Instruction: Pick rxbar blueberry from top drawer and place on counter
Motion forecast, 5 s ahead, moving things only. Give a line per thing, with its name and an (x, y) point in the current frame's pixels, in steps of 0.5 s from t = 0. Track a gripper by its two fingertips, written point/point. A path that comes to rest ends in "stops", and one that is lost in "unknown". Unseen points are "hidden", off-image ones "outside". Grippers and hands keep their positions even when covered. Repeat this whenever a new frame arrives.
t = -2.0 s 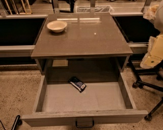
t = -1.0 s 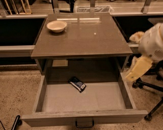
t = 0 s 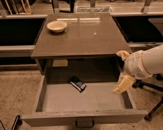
robot gripper with yellow fingers: (113, 92)/(117, 54) (98, 95)/(101, 62) (85, 100)/(92, 70) (80, 99)/(90, 71) (76, 95)/(87, 69) (73, 94)/(85, 69) (73, 95)/(85, 71) (72, 95)/(84, 72) (71, 92)/(80, 75) (73, 88)/(77, 80) (74, 86)/(75, 82)

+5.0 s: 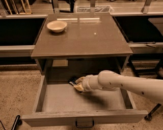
dark blue rxbar snack bar: (77, 85) (76, 84) (75, 84) (75, 83) (77, 77) (79, 68) (81, 55) (82, 48) (82, 41) (82, 36) (82, 35)
robot gripper with yellow fingers: (74, 86)/(75, 82) (73, 85)/(74, 82) (73, 85)/(73, 82) (73, 83)/(73, 81) (75, 77)/(76, 75) (78, 68)/(79, 66) (81, 56)/(81, 54) (81, 48)/(81, 46) (82, 41)/(81, 39) (82, 35)/(82, 33) (82, 34)/(82, 32)

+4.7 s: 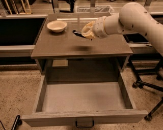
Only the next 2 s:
dark blue rxbar snack bar: (82, 35) (82, 35) (81, 42) (80, 48) (80, 48)
robot gripper with yellow fingers: (82, 34)/(82, 32) (82, 34)/(82, 32) (81, 38)/(82, 29) (81, 43)/(84, 23) (83, 50)/(88, 16)

